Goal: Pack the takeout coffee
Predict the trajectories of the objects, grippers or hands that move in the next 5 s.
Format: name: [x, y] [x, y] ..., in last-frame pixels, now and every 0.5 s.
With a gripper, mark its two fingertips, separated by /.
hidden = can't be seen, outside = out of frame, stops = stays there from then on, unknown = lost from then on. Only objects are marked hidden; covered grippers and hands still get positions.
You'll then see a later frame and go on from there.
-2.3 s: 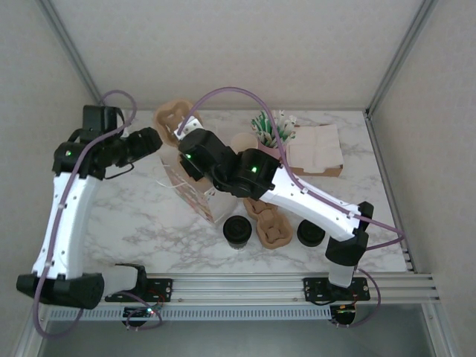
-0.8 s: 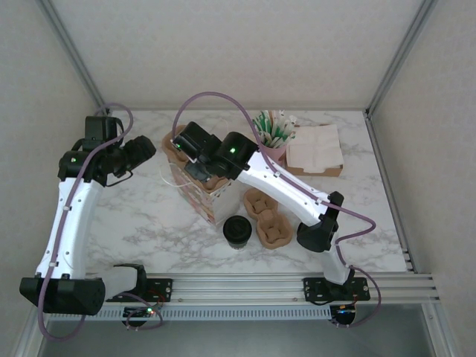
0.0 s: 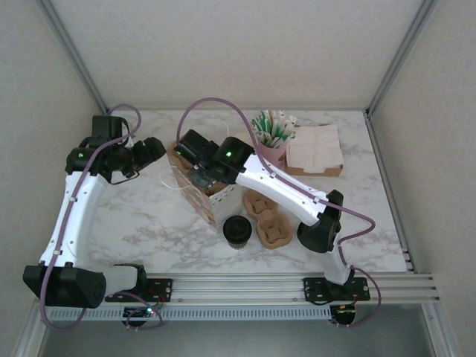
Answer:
brown pulp cup carrier: [199, 168] [202, 168] [205, 174] [208, 180] [211, 186] [213, 190] stops
robot's left gripper: [144, 164]/[163, 152] [149, 163]/[169, 150] [149, 161]/[170, 148] [149, 161]/[170, 148] [149, 161]/[169, 148] [149, 162]/[169, 149] [145, 164]/[166, 151] [139, 170]/[158, 157] [138, 183]/[156, 169] [139, 191]/[157, 175] [140, 192]/[158, 177]
robot's right gripper: [202, 175]/[209, 169] [204, 173]/[211, 168] [208, 178]/[214, 173] [208, 184]/[214, 179] [208, 189]/[216, 182] [204, 188]/[217, 178] [200, 174]/[216, 162] [224, 166]/[243, 152] [252, 227]/[272, 214] [232, 236]/[253, 223] [227, 235]/[248, 223]

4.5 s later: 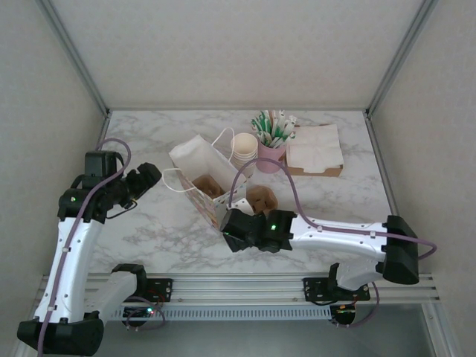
black lidded coffee cup: hidden [237, 232] [237, 232] [237, 232] [237, 232] [237, 232] [237, 232] [237, 232] [234, 228] [229, 209] [225, 182]
robot's left gripper: [139, 191]/[157, 175] [140, 192]/[158, 177] [139, 192]/[158, 177] [139, 192]/[157, 177] [139, 192]/[157, 177] [139, 192]/[157, 177] [139, 192]/[157, 177] [139, 192]/[157, 176] [133, 177]/[152, 161] [152, 143]/[168, 130] [195, 153]/[210, 147]
robot's right gripper: [232, 236]/[253, 223] [227, 235]/[248, 223] [228, 234]/[247, 223] [227, 233]/[246, 223] [226, 230]/[247, 221] [225, 231]/[248, 221] [225, 234]/[247, 224] [227, 232]/[246, 225] [231, 228]/[250, 218] [219, 220]/[237, 205] [224, 181]/[246, 168]

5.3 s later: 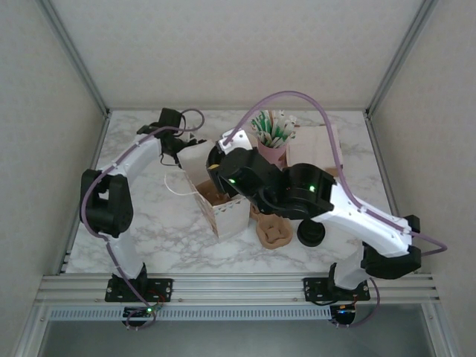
brown pulp cup carrier: [218, 200] [220, 209] [221, 212] [222, 213] [222, 213] stops
white paper bag with handles: [214, 190] [218, 198] [220, 202] [220, 204] [221, 205] [221, 206] [221, 206] [221, 207] [222, 207] [224, 208] [226, 208]
black lidded coffee cup: [222, 165] [214, 176] [210, 187] [211, 195] [213, 200] [215, 205] [217, 208] [217, 209] [218, 209] [222, 212] [225, 213]
robot's left gripper: [201, 164]/[216, 159] [201, 174]/[217, 167] [192, 180]/[209, 172] [174, 179]/[192, 168] [167, 181]/[182, 170] [172, 187]/[186, 177] [174, 192]/[187, 183] [174, 197]/[187, 187] stops
robot's right gripper: [217, 167]/[239, 156] [205, 174]/[225, 162] [203, 189]/[220, 177] [204, 194]/[221, 181] [208, 201]/[223, 190] [205, 202]/[220, 191] [205, 204]/[220, 193] [203, 202]/[218, 191] [204, 201]/[220, 191] [208, 204]/[224, 193] [211, 204]/[227, 194]

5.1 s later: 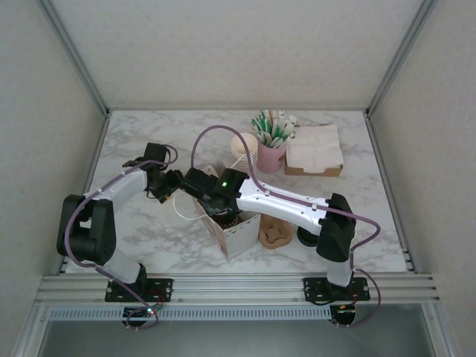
robot's left gripper: [172, 196]/[185, 186] [170, 196]/[184, 186] [166, 188]/[181, 178] [159, 173]/[176, 162] [157, 174]/[175, 162] stops

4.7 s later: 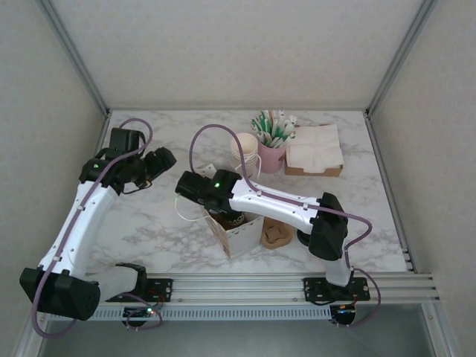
black lidded coffee cup: [230, 210] [229, 210] [228, 209] [234, 203] [243, 196] [253, 188] [264, 178] [276, 166] [300, 161] [315, 182] [315, 192]
robot's left gripper: [155, 174]/[173, 162] [154, 175]/[173, 162] [154, 175]/[173, 163] [154, 175]/[173, 163] [152, 175]/[172, 162] [151, 174]/[171, 161] [151, 174]/[171, 161] [150, 173]/[170, 161] [151, 167]/[165, 158] [197, 154]/[210, 157] [203, 177]/[214, 184]
robot's right gripper: [215, 199]/[231, 190] [212, 197]/[228, 188] [213, 197]/[229, 188] [218, 193]/[236, 183] [231, 186]/[250, 177] [254, 181]/[274, 173] [254, 176]/[274, 168] [273, 164]/[294, 158] [303, 154]/[327, 152] [312, 170]/[333, 171] [312, 182]/[330, 185]

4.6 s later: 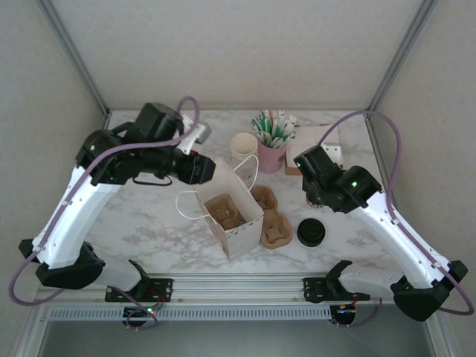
black lidded coffee cup: [317, 190] [314, 193] [311, 196] [311, 196] [310, 192] [293, 172] [253, 157] [218, 169] [220, 200] [222, 208] [224, 211]
robot's left gripper: [203, 166]/[215, 171] [203, 177]/[214, 184] [202, 175]/[214, 182] [201, 174]/[213, 181] [200, 173]/[212, 181] [150, 140]/[165, 139] [164, 170]/[175, 163] [171, 174]/[181, 167] [173, 176]/[184, 170] [174, 178]/[185, 171] [176, 180]/[186, 173]
robot's right gripper: [313, 176]/[334, 177] [310, 182]/[329, 185] [309, 182]/[328, 185] [308, 182]/[327, 185] [308, 182]/[327, 185] [288, 155]/[309, 155] [253, 157]/[276, 147] [201, 164]/[222, 152] [209, 189]/[227, 179] [211, 197]/[228, 188] [210, 198]/[225, 189]

